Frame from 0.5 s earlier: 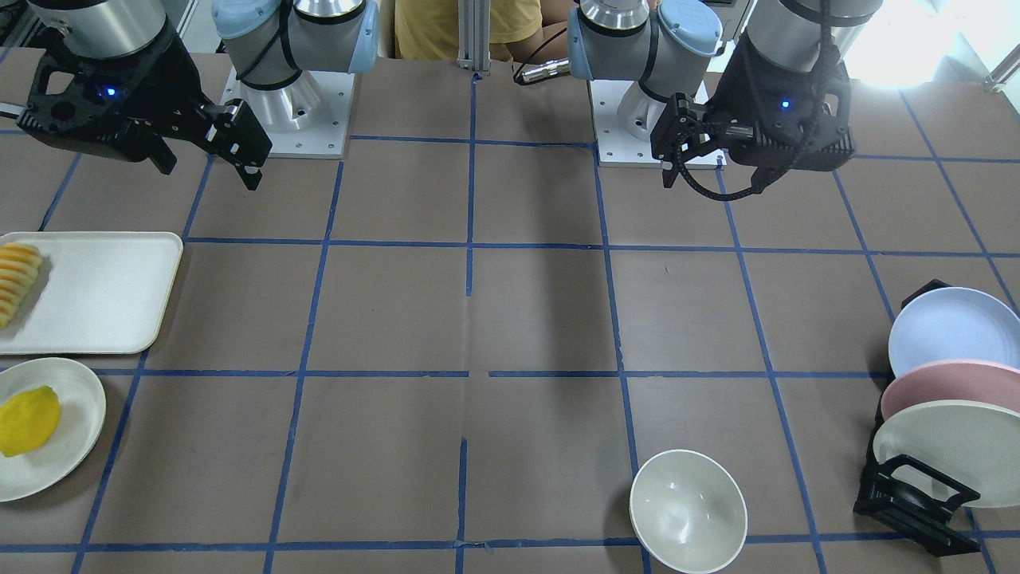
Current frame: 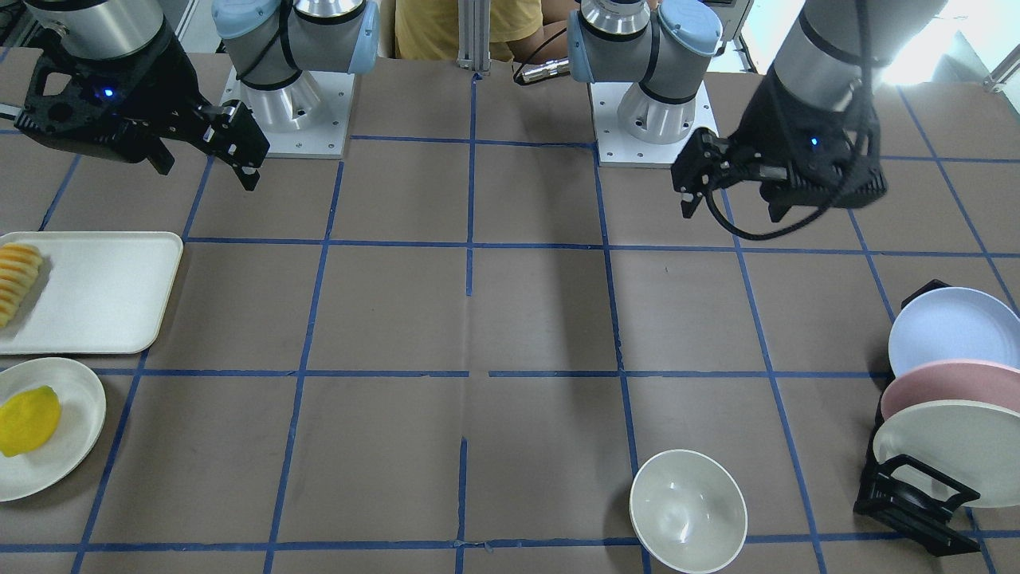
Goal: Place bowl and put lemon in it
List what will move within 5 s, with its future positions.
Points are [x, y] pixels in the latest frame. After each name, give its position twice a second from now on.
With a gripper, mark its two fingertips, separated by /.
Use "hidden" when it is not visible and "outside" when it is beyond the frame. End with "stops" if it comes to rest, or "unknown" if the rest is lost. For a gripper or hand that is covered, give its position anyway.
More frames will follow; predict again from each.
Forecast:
white bowl: [688, 510] [688, 510] [688, 510] [688, 510] [674, 501] [643, 482] [613, 462] [569, 433] [521, 402] [475, 371] [475, 371]
yellow lemon: [27, 421] [27, 421] [27, 421] [27, 421] [24, 417] [18, 408] [13, 399] [63, 386] [130, 372] [199, 359] [284, 363]
robot's left gripper: [765, 218]/[686, 214] [768, 394]/[697, 392] [766, 488]/[701, 487] [765, 508]/[709, 508] [725, 511]/[715, 511] [723, 502]/[723, 502] [692, 473]/[692, 473] [559, 408]/[559, 408] [521, 377]/[521, 377] [520, 370]/[513, 370] [607, 353]/[548, 354]
robot's right gripper: [252, 185]/[174, 170] [185, 212]/[107, 199] [63, 323]/outside [39, 401]/outside [47, 419]/outside [54, 421]/outside [31, 402]/outside [51, 371]/[8, 363] [115, 349]/[69, 346] [223, 342]/[178, 337] [323, 332]/[279, 328]

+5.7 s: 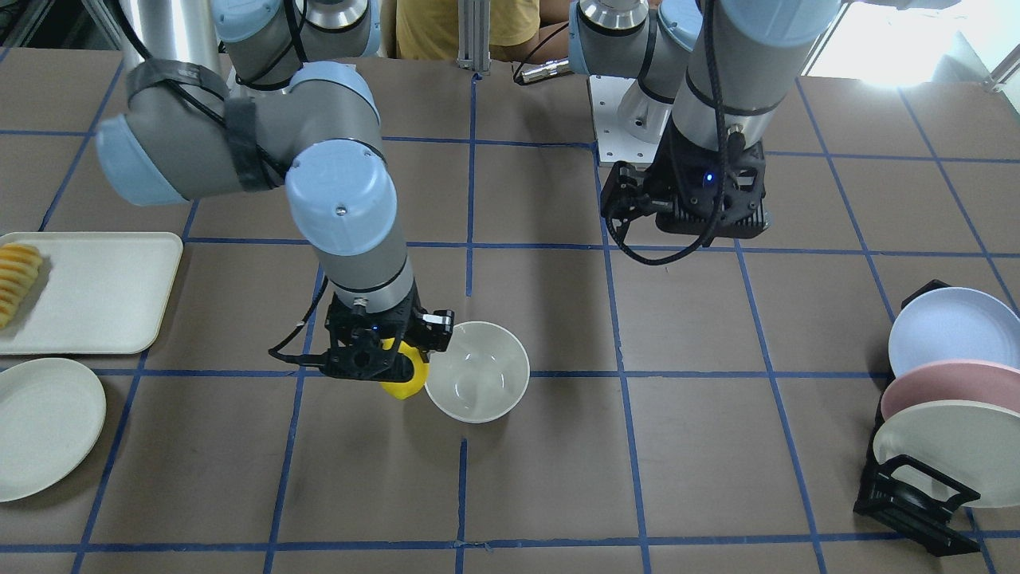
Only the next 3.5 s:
yellow lemon: [403, 368] [441, 373] [475, 378] stops
robot's left gripper: [705, 230]/[627, 224] [734, 216]/[656, 211] [740, 203]/[663, 198] [744, 200]/[666, 195] [754, 191]/[675, 189] stops
robot's right gripper: [446, 357]/[406, 355] [493, 366]/[457, 363] [492, 365]/[457, 362] [492, 371]/[455, 366] [495, 359]/[432, 351] [389, 322]/[317, 311] [292, 242]/[214, 229] [284, 224]/[204, 213]

